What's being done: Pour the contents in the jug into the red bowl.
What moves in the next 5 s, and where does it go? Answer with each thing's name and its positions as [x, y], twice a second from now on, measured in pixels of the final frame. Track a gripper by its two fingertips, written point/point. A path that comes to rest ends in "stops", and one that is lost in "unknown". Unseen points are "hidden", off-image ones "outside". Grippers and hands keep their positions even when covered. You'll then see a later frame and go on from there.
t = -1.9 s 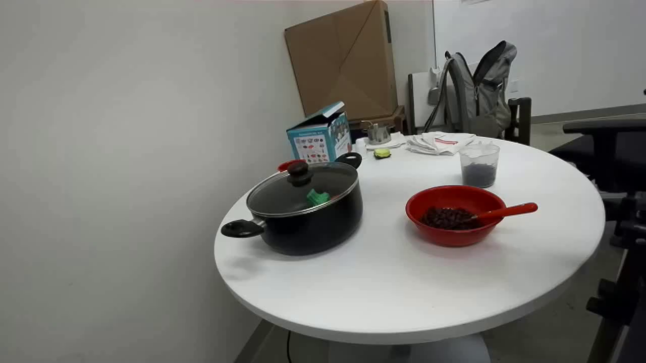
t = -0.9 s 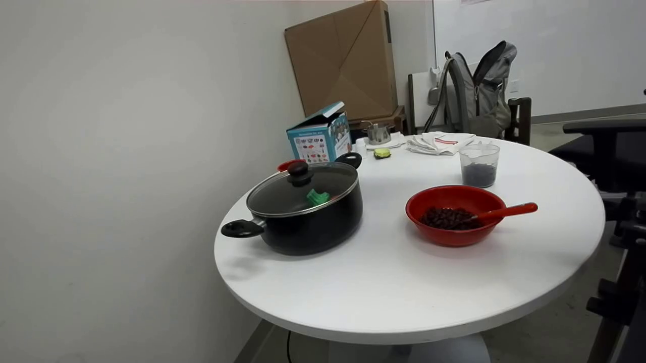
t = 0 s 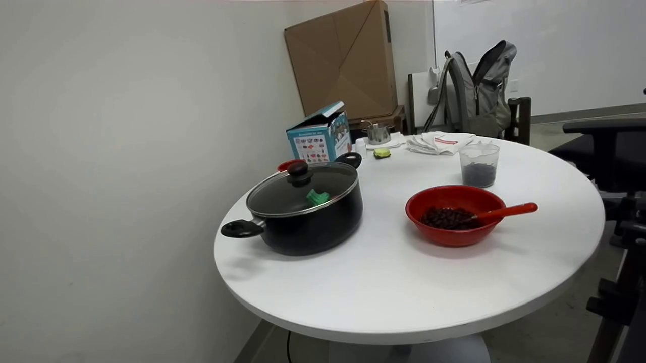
gripper: outside outside [453, 0]/outside [442, 55]/[479, 48] [451, 89]/[490, 78] [458, 109]/[498, 98] [465, 120]/[506, 112] [478, 127]/[521, 119] [484, 124]/[527, 118] [482, 132]/[524, 127] [466, 135]/[505, 131]

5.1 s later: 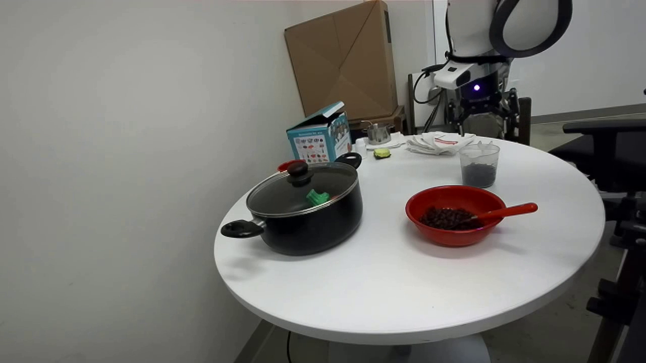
clear plastic jug of dark beans: [479, 164] [479, 164] [479, 164] [477, 164] [476, 164] [474, 164] [467, 159] [455, 147] [443, 135] [444, 130] [453, 131]
gripper: [463, 135]/[502, 131] [457, 144]/[495, 140] [457, 148]/[495, 143] [460, 152]/[487, 148] [468, 152]/[479, 151] [467, 153]/[478, 151] [459, 151]/[470, 149] [445, 134]/[456, 132] [433, 119]/[444, 116] [429, 113]/[441, 110] [445, 113]/[457, 109]

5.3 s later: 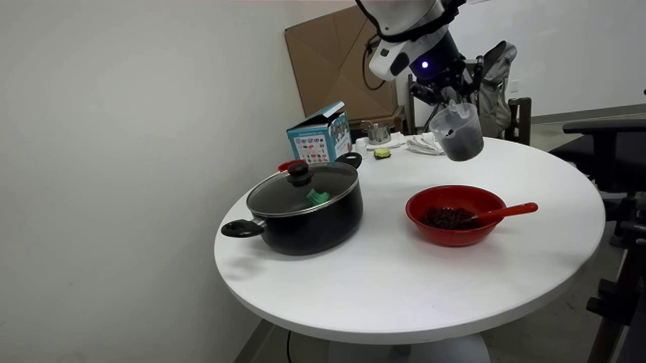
clear plastic jug of dark beans: [458, 131] [474, 123] [486, 121] [497, 122] [494, 120] [483, 124] [474, 123] [467, 120] [462, 119] [457, 118] [458, 114]
gripper: [453, 111]/[466, 108] [469, 99]/[482, 95] [485, 94]/[500, 90] [492, 94]/[507, 90] [487, 88]/[502, 84] [476, 93]/[490, 89] [469, 91]/[483, 88] [459, 87]/[473, 84] [451, 87]/[465, 84] [447, 82]/[461, 79] [444, 78]/[458, 75]

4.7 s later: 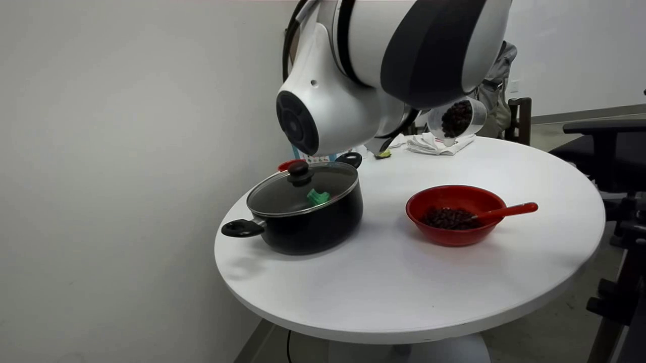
clear plastic jug of dark beans: [456, 117] [459, 112] [462, 107] hidden hidden hidden hidden [467, 136] [475, 106] [471, 100] [466, 112]
gripper: [445, 81]/[459, 78] [445, 73]/[459, 70] [447, 60]/[462, 56] [450, 57]/[466, 53] [448, 53]/[464, 49] [443, 50]/[458, 45] [439, 50]/[454, 46] [440, 51]/[455, 46] [445, 52]/[459, 47] [452, 63]/[465, 58] [456, 83]/[467, 78]

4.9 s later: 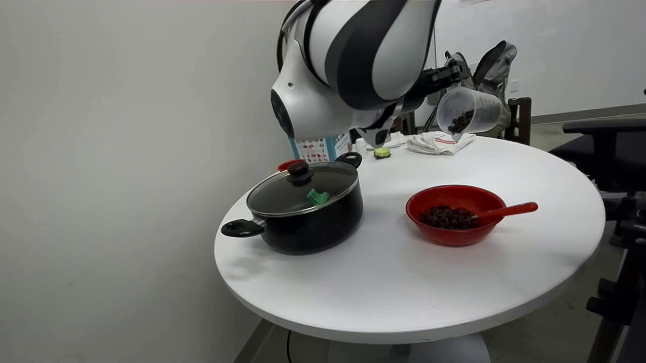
clear plastic jug of dark beans: [469, 111] [454, 112] [422, 104] [423, 97] [431, 105] [439, 114] [447, 123] [451, 142] [458, 160] stops
gripper: [455, 79]/[467, 74] [449, 84]/[459, 79] [422, 82]/[432, 79] [419, 81]/[429, 78] [432, 88]/[442, 84] [433, 99]/[443, 95] [438, 112]/[448, 109] [441, 131]/[451, 129] [448, 149]/[460, 146] [439, 150]/[470, 144] [431, 127]/[466, 120]

